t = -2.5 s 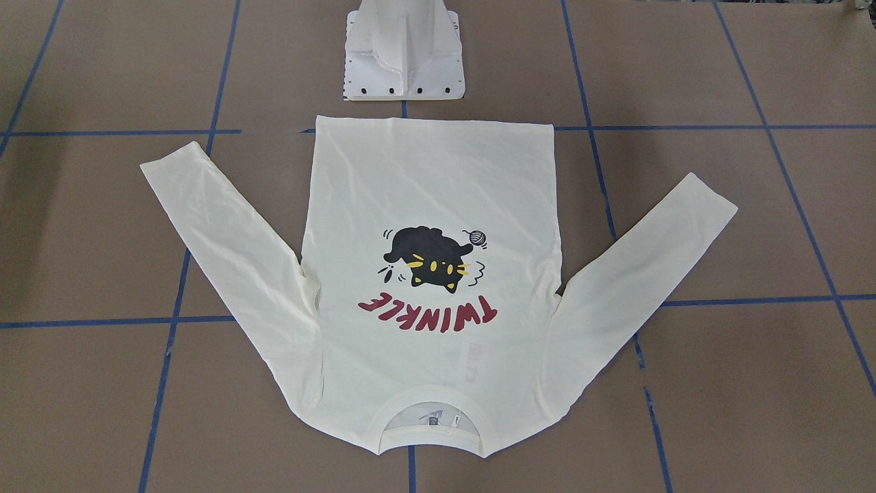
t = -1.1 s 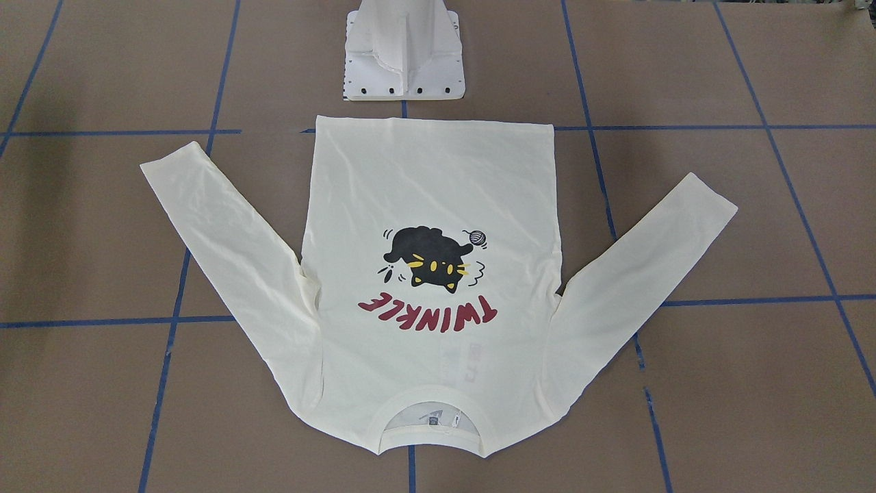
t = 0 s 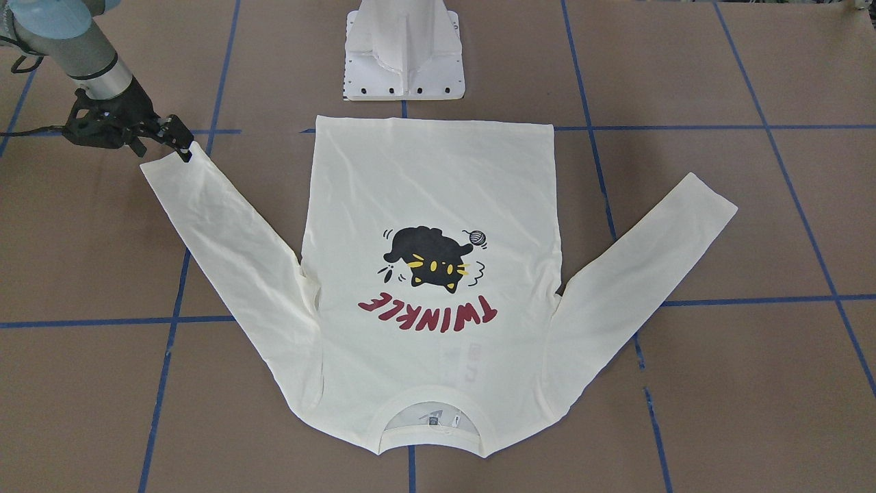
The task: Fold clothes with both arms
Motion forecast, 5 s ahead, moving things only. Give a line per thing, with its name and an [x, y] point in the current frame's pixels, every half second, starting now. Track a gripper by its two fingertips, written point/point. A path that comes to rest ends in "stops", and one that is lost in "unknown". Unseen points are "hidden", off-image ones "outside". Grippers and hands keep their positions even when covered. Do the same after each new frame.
robot's right gripper: [190, 160]/[148, 155] [190, 160]/[148, 154] [185, 164]/[149, 158] [181, 162]/[164, 159] [176, 157]/[176, 157] [174, 161]/[169, 160] [184, 162]/[146, 154] [186, 161]/[144, 152] [179, 162]/[156, 157] [169, 160]/[169, 160] [180, 161]/[157, 157]

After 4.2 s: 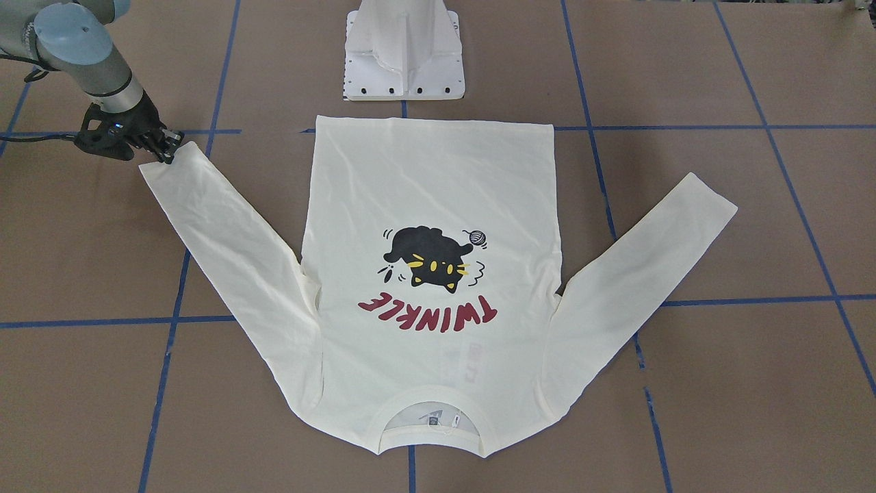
cream long-sleeve shirt with cat print: [434, 285] [434, 285] [434, 285] [434, 285] [434, 285] [435, 285] [436, 285] [439, 285] [446, 284] [454, 284] [460, 283]
robot's right gripper: [173, 161]/[164, 160] [170, 160]/[168, 160] [184, 161]/[149, 154] [186, 161]/[144, 152] [180, 162]/[154, 156] [170, 160]/[168, 160] [186, 166]/[184, 166] [245, 204]/[243, 204] [327, 258]/[325, 258] [446, 313]/[443, 313] [527, 313]/[525, 313]

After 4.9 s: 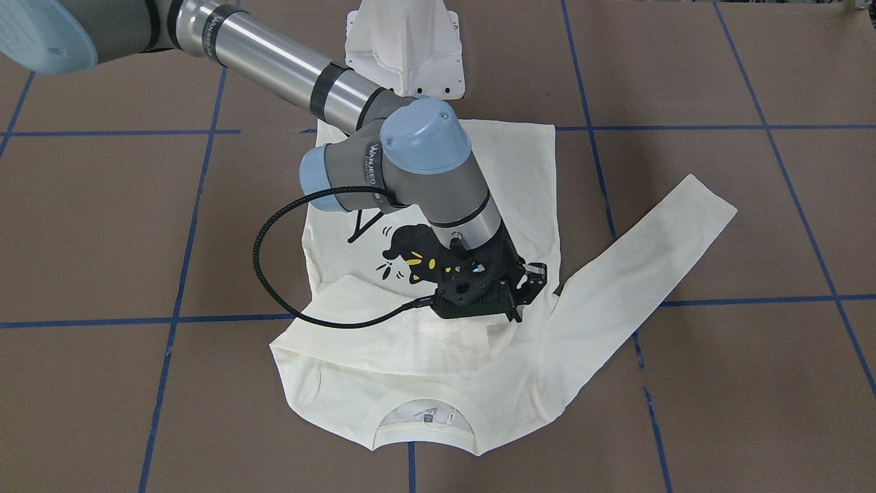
robot's left gripper: outside outside outside outside/[871, 243] [814, 239]/[770, 240] [748, 204]/[715, 214] [730, 189]/[697, 203] [726, 185]/[692, 199] [727, 185]/[693, 199] [725, 187]/[693, 200] [714, 193]/[697, 200]
robot's right gripper: [512, 319]/[510, 319] [551, 297]/[549, 298] [572, 291]/[543, 298] [573, 286]/[517, 295] [456, 289]/[398, 289] [304, 280]/[247, 283] [244, 273]/[186, 277] [240, 270]/[182, 274] stops

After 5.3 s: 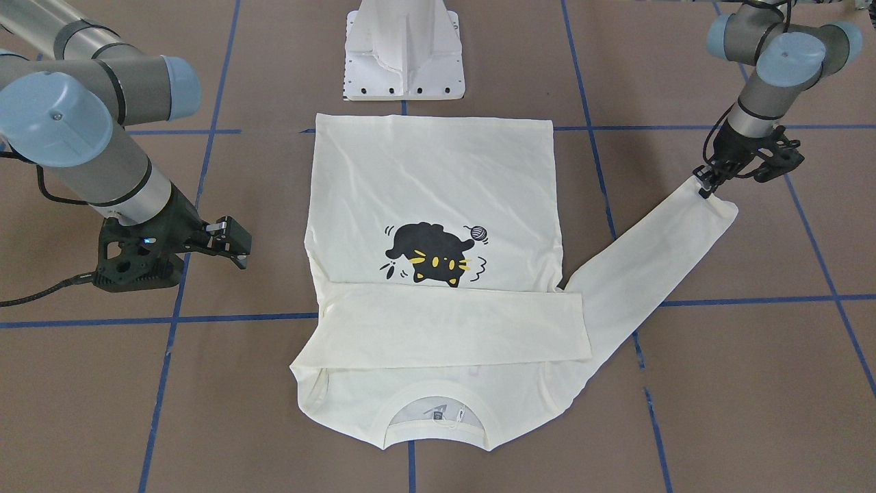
cream long-sleeve shirt with cat print: [464, 282] [461, 283] [457, 284] [450, 284] [441, 283] stops
robot's left gripper: [705, 196]/[702, 198] [687, 195]/[686, 195] [647, 222]/[646, 223] [577, 265]/[576, 265] [447, 272]/[446, 272] [392, 274]/[390, 274] [358, 285]/[356, 285] [339, 290]/[316, 290] [368, 282]/[316, 280] [448, 255]/[397, 251] [544, 210]/[496, 203]
robot's right gripper: [243, 264]/[185, 269] [238, 262]/[181, 267] [199, 233]/[143, 237] [154, 214]/[99, 216] [138, 214]/[83, 215] [137, 215]/[82, 215] [137, 216]/[82, 216] [137, 219]/[82, 219] [142, 219]/[88, 220] [199, 202]/[147, 203] [273, 168]/[226, 167]

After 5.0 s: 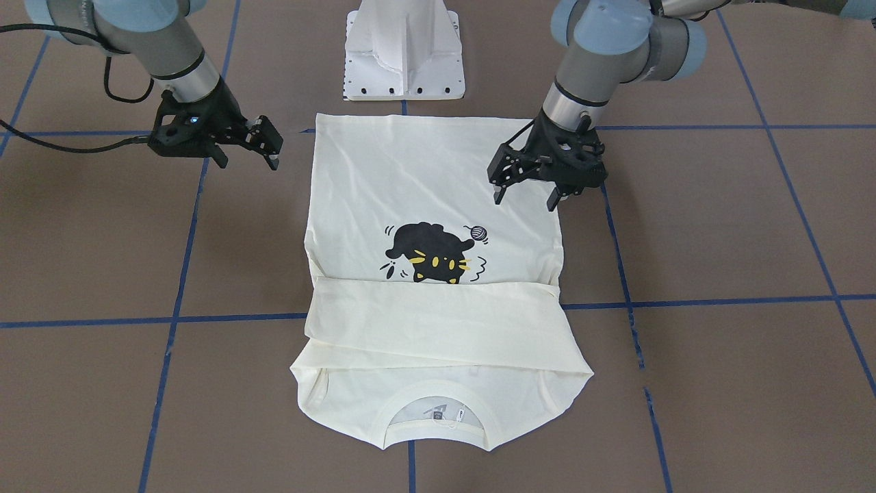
robot's left gripper: [548, 208]/[499, 201] [585, 189]/[537, 181] [588, 189]/[540, 181] [589, 189]/[540, 182] [591, 190]/[542, 183] [590, 190]/[542, 183] [590, 190]/[542, 183] [589, 190]/[541, 183] [587, 191]/[539, 184] [593, 191]/[546, 187] [583, 152]/[544, 157]
robot's right gripper: [276, 166]/[229, 165] [324, 135]/[282, 132] [335, 120]/[295, 116] [335, 118]/[297, 115] [335, 123]/[301, 120] [332, 130]/[299, 126] [337, 127]/[305, 124] [336, 126]/[308, 123] [326, 127]/[320, 126] [325, 125]/[323, 125] [327, 120]/[326, 120]

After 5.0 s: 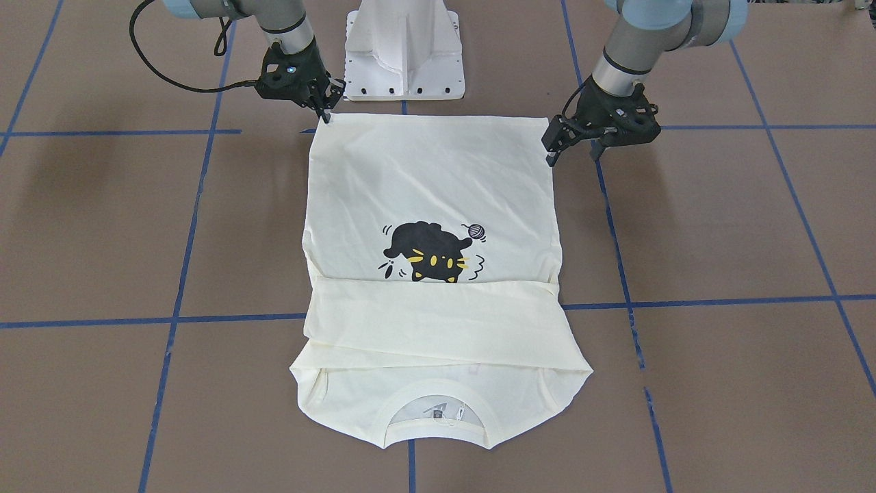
cream long-sleeve shirt with cat print: [435, 281] [435, 281] [435, 281] [436, 280] [436, 278] [437, 277] [437, 272] [431, 245] [425, 214] [427, 224] [429, 238]
robot's left gripper: [580, 149]/[541, 155] [558, 128]/[523, 138] [562, 125]/[529, 135] [559, 124]/[529, 133] [551, 128]/[535, 133] [545, 128]/[540, 130] [537, 114]/[536, 114] [518, 75]/[517, 76] [504, 44]/[502, 44] [507, 50]/[505, 50] [524, 90]/[522, 90]
robot's right gripper: [327, 120]/[326, 120] [328, 119]/[327, 119] [328, 120]/[326, 120] [327, 121]/[326, 121] [326, 122]/[325, 122] [326, 122]/[325, 122] [321, 120]/[320, 120] [300, 95]/[299, 95] [291, 61]/[290, 61] [295, 80]/[294, 80] [310, 129]/[308, 129]

